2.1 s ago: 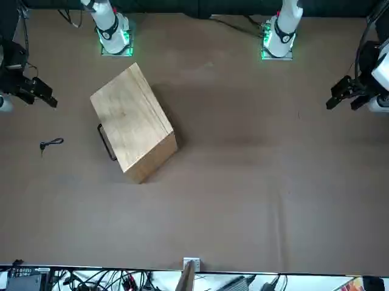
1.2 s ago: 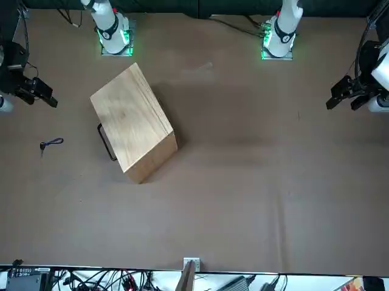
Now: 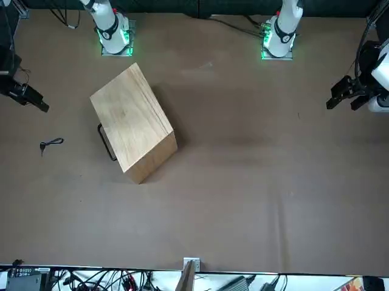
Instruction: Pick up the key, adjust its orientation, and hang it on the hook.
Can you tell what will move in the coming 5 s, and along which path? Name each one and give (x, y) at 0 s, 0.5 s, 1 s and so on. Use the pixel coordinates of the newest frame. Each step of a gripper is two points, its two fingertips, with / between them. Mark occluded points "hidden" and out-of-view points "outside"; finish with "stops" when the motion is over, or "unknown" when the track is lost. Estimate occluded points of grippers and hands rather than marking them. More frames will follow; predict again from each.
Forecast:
left gripper: (47, 111)/(24, 104) (33, 109)/(21, 116) (18, 107)/(17, 128) (11, 105)/(12, 131) (17, 113)/(18, 137) (32, 123)/(33, 144) (44, 126)/(46, 146) (55, 128)/(57, 146) (59, 129)/(60, 147) stops

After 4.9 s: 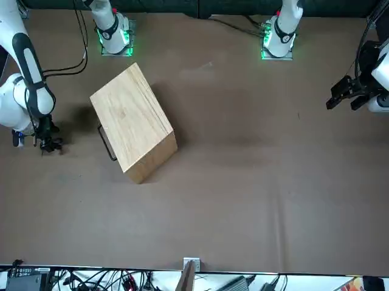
black key with blue cord loop: (50, 145) (50, 145) (50, 145) (49, 145) (43, 146) (40, 147) (47, 150) (55, 154) (64, 159) (72, 166) (77, 171)
left gripper: (59, 130)/(61, 147) (61, 139)/(61, 143) (61, 139)/(61, 142) (61, 139)/(60, 142) (56, 138)/(53, 142) (53, 135)/(51, 140) (60, 137)/(57, 142) (66, 139)/(64, 145) (72, 143)/(71, 148) (74, 149)/(74, 154) (75, 155)/(75, 160)

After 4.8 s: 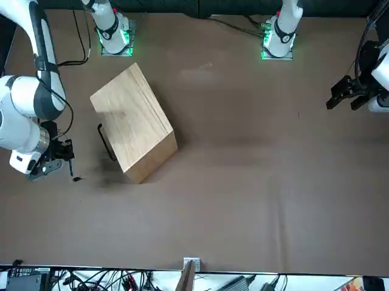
black key with blue cord loop: (74, 170) (84, 174) (94, 177) (102, 177) (108, 178) (113, 178) (116, 177) (117, 177) (117, 176) stops
left gripper: (73, 153)/(73, 158) (79, 159)/(79, 163) (86, 165)/(85, 169) (93, 168)/(91, 173) (99, 170)/(97, 175) (104, 170)/(102, 175) (107, 170)/(105, 174) (108, 169)/(106, 174) (108, 167)/(106, 172) stops

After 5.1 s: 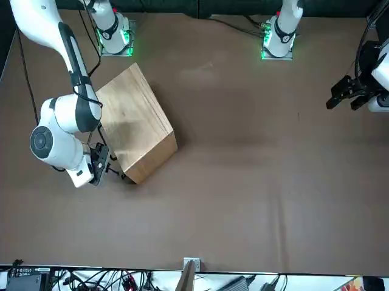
left gripper: (109, 164)/(108, 170) (110, 163)/(108, 168) (110, 163)/(108, 167) (111, 162)/(109, 167) (111, 161)/(109, 167) (111, 161)/(109, 167) (112, 155)/(106, 173) (108, 156)/(101, 178) (107, 156)/(100, 179) (98, 148)/(88, 170) (89, 140)/(76, 162)

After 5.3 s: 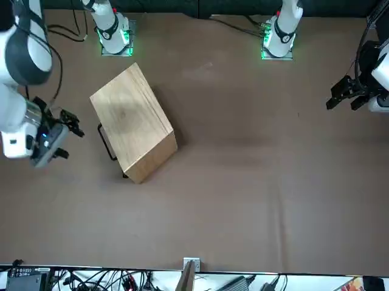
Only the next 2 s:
left gripper: (83, 135)/(67, 156) (71, 119)/(51, 133) (60, 103)/(35, 110) (53, 102)/(28, 103) (52, 102)/(28, 101)

